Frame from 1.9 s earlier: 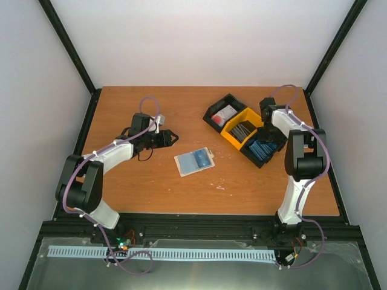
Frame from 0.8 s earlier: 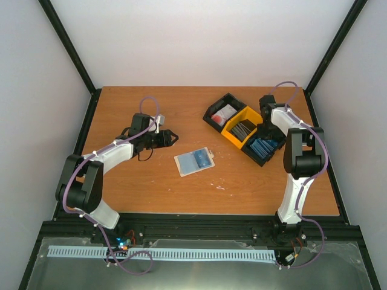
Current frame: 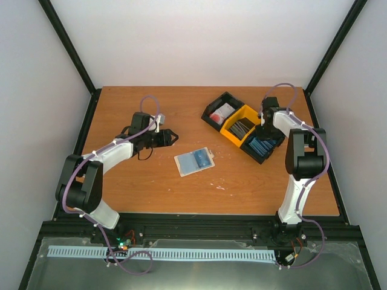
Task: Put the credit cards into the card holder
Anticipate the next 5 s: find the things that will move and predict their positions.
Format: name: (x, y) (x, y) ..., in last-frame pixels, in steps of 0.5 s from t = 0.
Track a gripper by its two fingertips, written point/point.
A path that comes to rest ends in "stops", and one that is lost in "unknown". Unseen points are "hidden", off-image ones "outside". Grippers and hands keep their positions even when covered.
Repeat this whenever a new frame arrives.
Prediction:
black and yellow three-bin organizer: (242, 127) (242, 126) (241, 126) (241, 126) (236, 128) (232, 131) stops
blue credit card: (264, 144) (264, 143) (263, 142) (263, 140) (255, 146) (247, 150) stops
robot's right gripper: (262, 139)/(268, 139) (253, 140)/(261, 139) (263, 122)/(274, 123) (278, 120)/(289, 122) (269, 132)/(280, 135) (262, 138)/(272, 139) (244, 141)/(253, 140) (243, 149)/(249, 148) stops

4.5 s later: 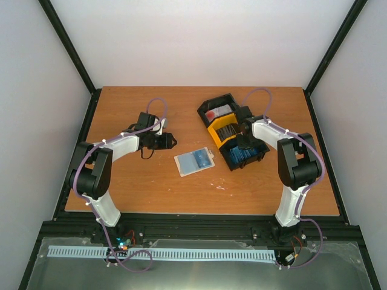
robot's right gripper: (247, 146)/(251, 145) (245, 147)/(251, 146) (243, 147)/(249, 145) (242, 147)/(248, 146) (243, 147)/(250, 146) (246, 146)/(250, 145) (253, 143)/(257, 142) (246, 146)/(253, 144) (248, 145)/(254, 144) (251, 140)/(257, 138) (238, 147)/(246, 146)

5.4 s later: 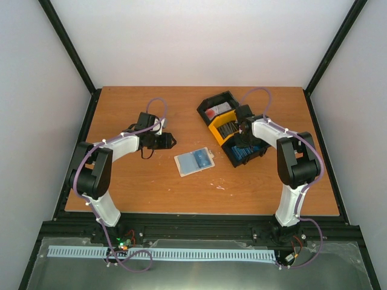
robot's right gripper: (242, 145)/(248, 144) (243, 145)/(250, 143) (242, 146)/(250, 144) (246, 144)/(252, 141) (234, 153)/(245, 149) (239, 150)/(249, 145) (243, 143)/(253, 139) (242, 147)/(252, 143) (246, 146)/(256, 144) (249, 143)/(259, 141) (250, 143)/(260, 142)

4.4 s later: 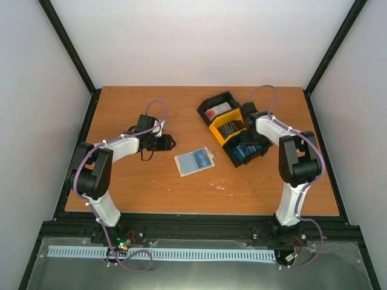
robot's right gripper: (249, 144)/(259, 142) (249, 143)/(260, 142) (248, 143)/(260, 141) (248, 144)/(260, 143) (250, 144)/(259, 142) (251, 143)/(260, 142) (251, 143)/(261, 142) (251, 143)/(261, 142) (254, 142)/(262, 141) (261, 138)/(264, 137) (266, 138)/(266, 138)

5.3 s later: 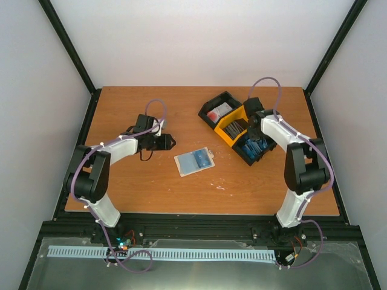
blue credit card: (257, 143) (236, 142) (214, 140) (200, 143) (199, 154) (197, 160) (196, 161) stops
robot's left gripper: (165, 143)/(175, 143) (164, 135)/(176, 135) (170, 145)/(180, 148) (169, 156)/(179, 153) (173, 160)/(180, 158) (175, 161)/(180, 159) (175, 160)/(179, 159) (174, 160)/(178, 159) stops
robot's right gripper: (263, 134)/(264, 134) (248, 125)/(248, 125) (208, 136)/(209, 136) (201, 141)/(202, 142) (201, 153)/(201, 153) (199, 158)/(200, 158) (197, 158)/(198, 158) (196, 157)/(197, 157) (197, 158)/(197, 159) (196, 157)/(196, 157) (195, 160)/(196, 160)

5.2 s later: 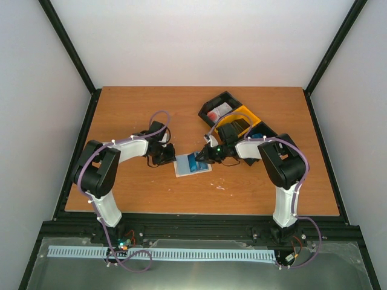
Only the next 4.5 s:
blue credit card: (193, 163) (193, 163) (198, 163) (199, 163) (199, 164) (196, 164) (192, 164) (189, 164) (186, 165) (184, 166)
robot's right gripper: (195, 160)/(196, 160) (196, 160)/(197, 160) (199, 161)/(199, 161) (201, 161)/(201, 162) (200, 162)/(201, 162) (198, 162)/(198, 162) (194, 163)/(195, 163) (190, 161)/(192, 163) (185, 161)/(189, 163) (183, 163)/(186, 164)

